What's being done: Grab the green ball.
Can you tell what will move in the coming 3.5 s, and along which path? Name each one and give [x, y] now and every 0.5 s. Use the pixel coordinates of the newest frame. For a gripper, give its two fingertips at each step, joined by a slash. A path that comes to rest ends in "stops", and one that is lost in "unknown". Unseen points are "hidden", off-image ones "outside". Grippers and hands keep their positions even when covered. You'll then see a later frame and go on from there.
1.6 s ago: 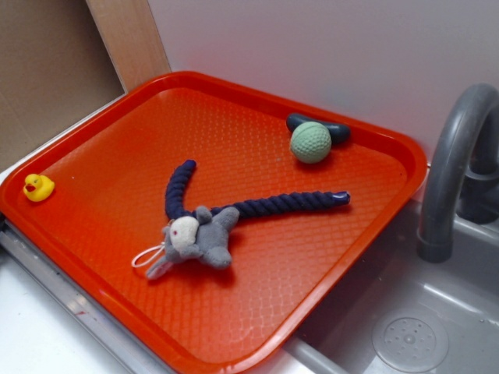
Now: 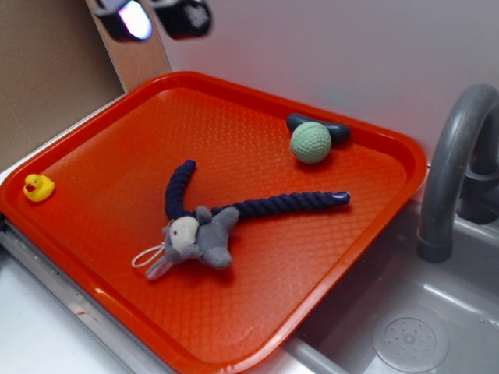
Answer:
green ball: [310, 142] [310, 142] [310, 142] [313, 143] [308, 144] [273, 128] [166, 35] [60, 0]
dark green toy cucumber: [318, 129] [318, 129] [318, 129] [324, 129] [331, 131] stops
robot's right gripper: [144, 39]/[192, 35] [214, 91]/[265, 92] [264, 126]/[314, 134] [306, 145]/[354, 154] [309, 140]/[344, 149] [281, 133]/[306, 140] [170, 36]/[192, 38] outside

